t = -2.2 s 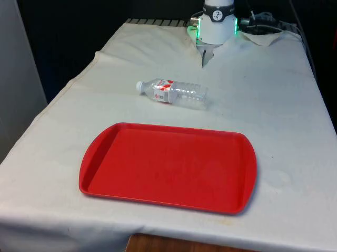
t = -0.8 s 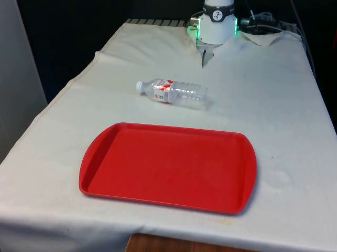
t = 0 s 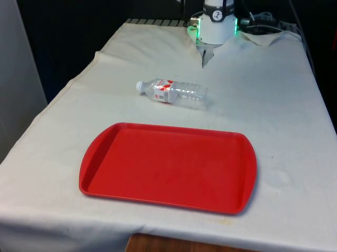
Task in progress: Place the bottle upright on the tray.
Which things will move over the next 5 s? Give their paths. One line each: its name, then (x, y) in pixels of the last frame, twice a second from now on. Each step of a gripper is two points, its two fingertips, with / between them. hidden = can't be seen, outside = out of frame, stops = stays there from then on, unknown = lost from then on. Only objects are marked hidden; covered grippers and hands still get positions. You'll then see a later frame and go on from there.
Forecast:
black robot gripper: (182, 14)/(224, 15) (176, 28)/(215, 30) (175, 33)/(213, 36) (173, 36)/(210, 40) (171, 40)/(206, 45) (169, 42)/(202, 49) (168, 42)/(199, 51) (167, 42)/(196, 51) (166, 41)/(194, 51) (165, 41)/(191, 52) (164, 40)/(187, 52)

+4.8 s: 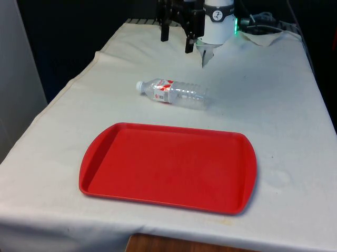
black robot gripper: (164, 40)/(189, 52) (164, 40)/(186, 53) (163, 40)/(183, 53) (164, 40)/(181, 54) (165, 43)/(179, 57) (166, 45)/(178, 60) (168, 47)/(178, 62) (171, 49)/(179, 65) (173, 52)/(178, 67) (173, 51)/(177, 66) (173, 48)/(176, 62)

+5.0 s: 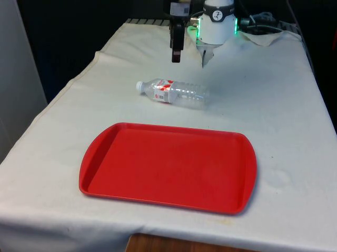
black robot gripper: (173, 48)/(176, 62) (174, 49)/(174, 63) (174, 52)/(172, 65) (173, 54)/(169, 66) (172, 56)/(166, 68) (171, 58)/(163, 70) (168, 60)/(159, 72) (166, 62)/(155, 74) (165, 64)/(153, 75) (166, 65)/(152, 77) (168, 67)/(153, 78)

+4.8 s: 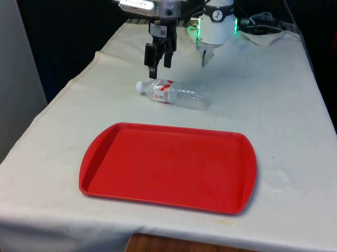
black robot gripper: (167, 67)/(153, 78) (169, 68)/(154, 79) (172, 70)/(156, 81) (171, 70)/(155, 82) (170, 71)/(153, 85) (168, 70)/(153, 85) (170, 71)/(155, 86) (169, 73)/(154, 87) (169, 75)/(154, 88) (171, 76)/(155, 88) (172, 77)/(156, 89)

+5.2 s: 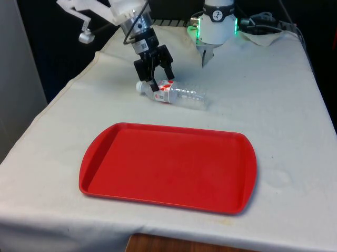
clear plastic bottle: (174, 94) (174, 94) (174, 94) (174, 94) (174, 94) (173, 94) (172, 90) (171, 78) (172, 70) (172, 68) (171, 67)
black robot gripper: (172, 78)/(156, 90) (173, 80)/(157, 93) (173, 81)/(158, 96) (171, 82)/(156, 98) (167, 84)/(154, 101) (166, 86)/(158, 102) (168, 83)/(163, 94) (167, 71)/(162, 83) (168, 62)/(162, 75) (167, 59)/(160, 73) (166, 56)/(159, 72)

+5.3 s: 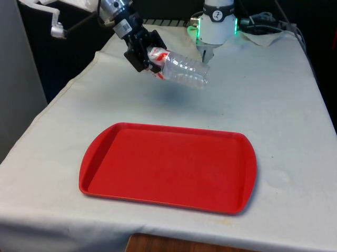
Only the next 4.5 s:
clear plastic bottle: (171, 66) (169, 66) (166, 67) (163, 69) (161, 72) (158, 78) (150, 88) (143, 93) (136, 98) (132, 100)
black robot gripper: (165, 55)/(158, 71) (164, 53)/(156, 71) (161, 52)/(152, 71) (158, 51)/(149, 71) (155, 53)/(147, 74) (153, 58)/(144, 81) (145, 66)/(136, 88) (138, 71)/(128, 92) (131, 75)/(121, 96) (127, 77)/(117, 99)

